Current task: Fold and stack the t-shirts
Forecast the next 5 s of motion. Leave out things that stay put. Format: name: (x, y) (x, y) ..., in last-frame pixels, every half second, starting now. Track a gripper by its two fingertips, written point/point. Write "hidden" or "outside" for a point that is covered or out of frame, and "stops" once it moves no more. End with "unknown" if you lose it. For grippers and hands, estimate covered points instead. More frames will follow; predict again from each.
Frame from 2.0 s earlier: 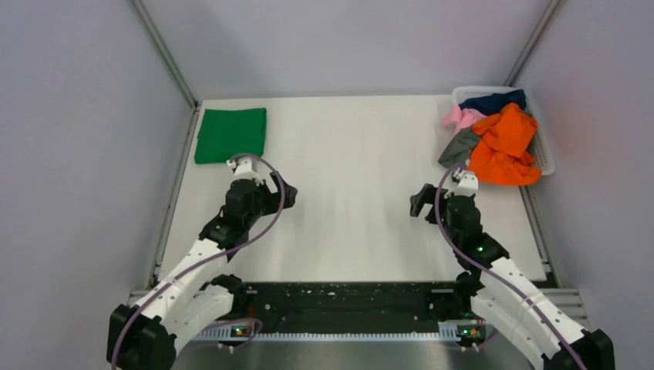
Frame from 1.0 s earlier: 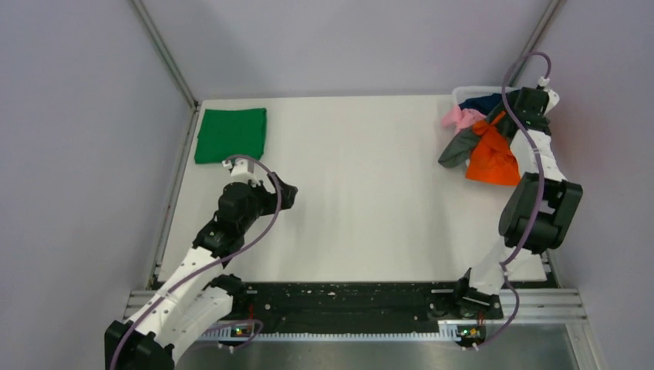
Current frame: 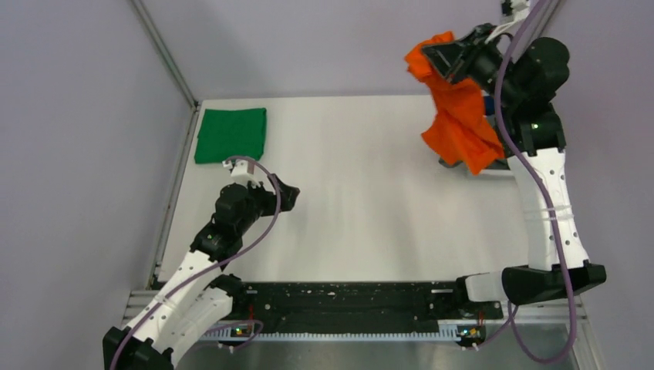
orange t-shirt: (460, 108) (331, 154) (355, 204) (356, 204) (358, 204) (354, 199) (336, 183) (327, 198) (329, 198) (329, 192) (329, 192)
robot's left gripper: (273, 193)/(297, 189) (254, 191)/(279, 182) (257, 207)/(282, 195) (293, 193)/(313, 187) (308, 197)/(309, 197) (304, 186)/(304, 186) (269, 142)/(269, 142) (201, 133)/(201, 133) (258, 121)/(258, 121) (282, 129)/(306, 121) (309, 231)/(337, 233)
robot's right gripper: (424, 46)/(424, 46) (376, 99)/(377, 99) (415, 179)/(440, 186) (401, 187)/(427, 185) (393, 191)/(411, 188) (416, 184)/(416, 184) (447, 140)/(447, 140) (473, 144)/(473, 144) (433, 174)/(433, 174) (425, 190)/(425, 190) (430, 182)/(431, 182)

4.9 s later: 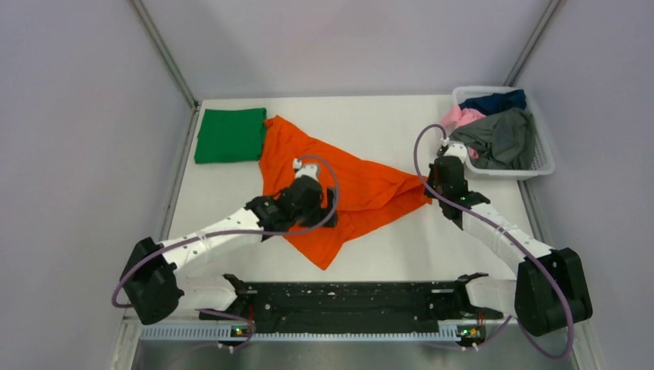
orange t-shirt: (329, 192) (329, 191) (330, 190) (354, 188) (346, 176) (322, 190) (357, 197) (347, 217) stops
robot's left gripper: (309, 217)/(337, 217) (310, 261)/(331, 262) (324, 258)/(326, 258) (304, 198)/(304, 198) (248, 144)/(248, 144) (197, 85)/(197, 85) (270, 67)/(270, 67) (279, 128)/(304, 123) (293, 139)/(317, 131) (306, 145)/(327, 135) (310, 142)/(331, 132)
robot's right gripper: (431, 182)/(431, 182) (428, 184)/(428, 184) (427, 184)/(427, 184) (431, 172)/(431, 172) (456, 126)/(456, 126) (503, 121)/(503, 121) (458, 118)/(458, 118) (415, 153)/(439, 154) (401, 164)/(428, 166) (395, 177)/(420, 179) (396, 179)/(422, 181)

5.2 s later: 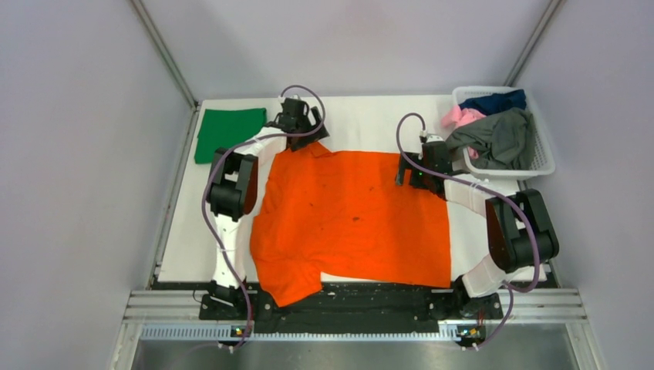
robot's left gripper: (306, 145)/(327, 135) (307, 143)/(328, 132) (312, 137)/(332, 126) (326, 121)/(343, 108) (307, 132)/(327, 119) (308, 148)/(328, 136) (316, 138)/(334, 125) (331, 113)/(347, 100) (293, 124)/(318, 115) (290, 175)/(314, 166) (332, 180)/(356, 173)
robot's right gripper: (396, 179)/(422, 181) (397, 180)/(423, 183) (398, 183)/(424, 185) (399, 182)/(425, 184) (398, 183)/(425, 185) (398, 182)/(424, 184) (398, 181)/(424, 183) (398, 180)/(424, 182) (399, 181)/(426, 183) (400, 184)/(427, 189) (402, 188)/(429, 193)

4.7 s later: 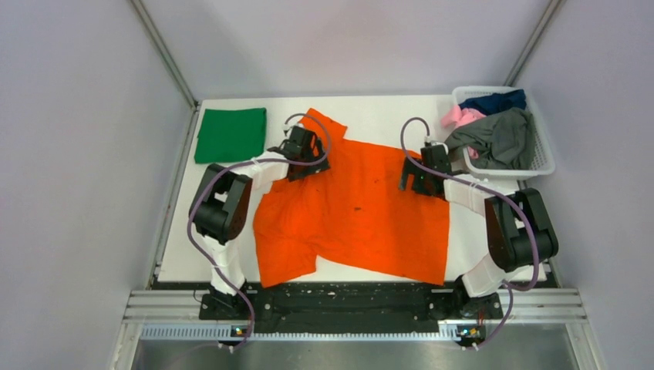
orange t-shirt: (349, 206) (353, 208) (354, 208) (352, 210) (352, 211) (352, 209) (350, 186) (348, 178) stops
robot's left gripper: (304, 177)/(328, 169) (330, 184)/(354, 177) (279, 189)/(301, 175) (254, 201)/(276, 184) (273, 173)/(291, 161) (286, 160)/(304, 149) (282, 138)/(298, 125) (276, 139)/(296, 125) (270, 228)/(297, 215) (265, 256)/(283, 245) (270, 260)/(285, 251)
robot's right gripper: (401, 186)/(428, 191) (403, 189)/(430, 194) (406, 190)/(433, 195) (406, 190)/(434, 194) (407, 188)/(434, 191) (405, 181)/(432, 185) (397, 148)/(423, 153) (401, 145)/(427, 149) (427, 188)/(454, 199) stops

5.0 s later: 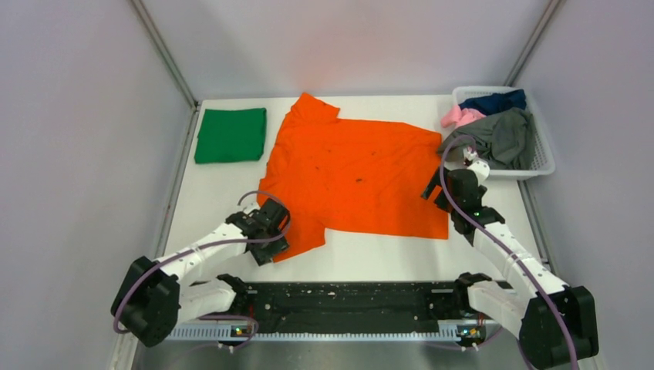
orange t-shirt: (348, 178) (348, 178) (348, 178) (348, 178) (348, 181) (351, 173) (350, 165) (350, 161) stops
robot's left gripper: (271, 260)/(284, 251) (282, 252)/(282, 252) (281, 253)/(281, 253) (281, 254)/(281, 254) (280, 257)/(280, 257) (290, 198)/(290, 198) (289, 163)/(289, 163) (292, 141)/(292, 141) (287, 126)/(307, 119) (266, 174)/(290, 164) (252, 196)/(270, 181)
robot's right gripper: (428, 188)/(455, 201) (431, 193)/(459, 207) (439, 229)/(452, 237) (440, 229)/(440, 229) (441, 236)/(441, 236) (440, 216)/(440, 216) (442, 199)/(443, 199) (443, 189)/(443, 189) (442, 169)/(459, 180) (411, 171)/(434, 181) (415, 188)/(439, 198)

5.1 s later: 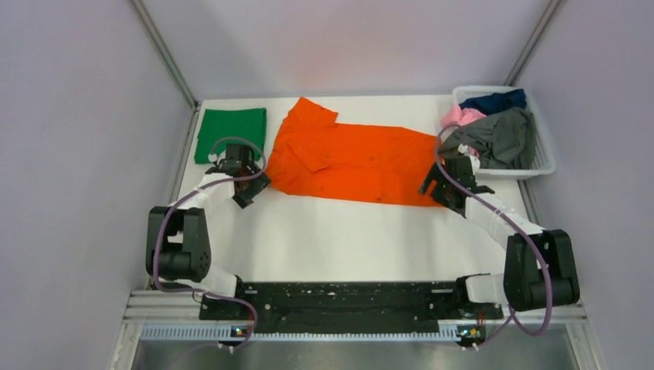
orange t-shirt: (350, 158) (350, 158) (350, 158) (350, 159) (349, 167) (349, 192) (349, 196) stops
robot's left gripper: (253, 201)/(268, 186) (271, 186)/(280, 172) (267, 180)/(274, 166) (266, 179)/(266, 179) (257, 182)/(257, 182) (252, 235)/(252, 235) (234, 232)/(253, 208) (268, 230)/(290, 213) (263, 237)/(283, 217) (258, 241)/(277, 220) (253, 248)/(273, 228)
robot's right gripper: (423, 189)/(446, 201) (428, 198)/(449, 211) (431, 195)/(450, 209) (438, 198)/(442, 201) (444, 201)/(444, 201) (453, 229)/(453, 230) (448, 199)/(475, 216) (338, 211)/(358, 190) (301, 217)/(315, 193) (307, 205)/(325, 184) (342, 175)/(367, 167)

